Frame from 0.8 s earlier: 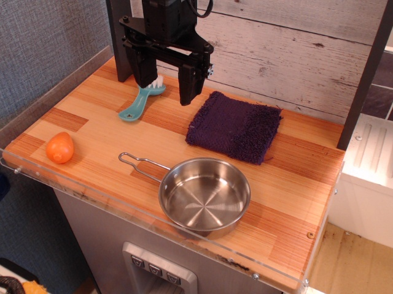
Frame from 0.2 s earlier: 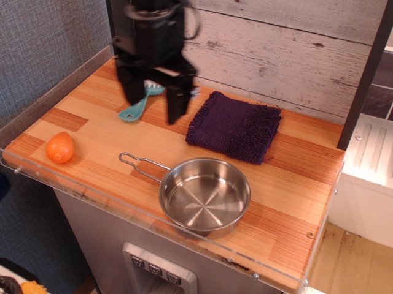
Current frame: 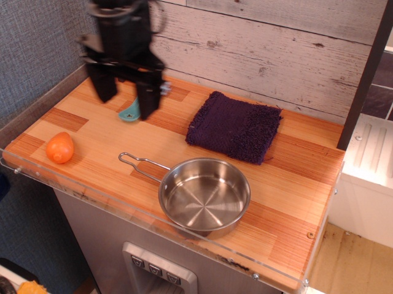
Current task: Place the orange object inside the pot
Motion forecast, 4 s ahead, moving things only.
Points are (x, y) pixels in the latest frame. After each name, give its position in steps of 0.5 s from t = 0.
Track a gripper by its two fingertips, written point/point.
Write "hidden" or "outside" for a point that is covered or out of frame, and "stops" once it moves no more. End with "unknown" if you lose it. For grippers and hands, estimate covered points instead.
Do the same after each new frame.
orange toy carrot: (60, 148) (60, 148) (60, 148) (57, 147) (56, 143) (111, 132) (168, 167) (195, 193) (204, 194)
black robot gripper: (106, 100)/(146, 118) (57, 116)/(97, 131) (35, 141)/(74, 155) (35, 159)/(66, 170) (37, 159)/(66, 168) (94, 149)/(125, 159) (148, 183)/(179, 198) (170, 194)/(207, 213) (133, 150)/(175, 165)

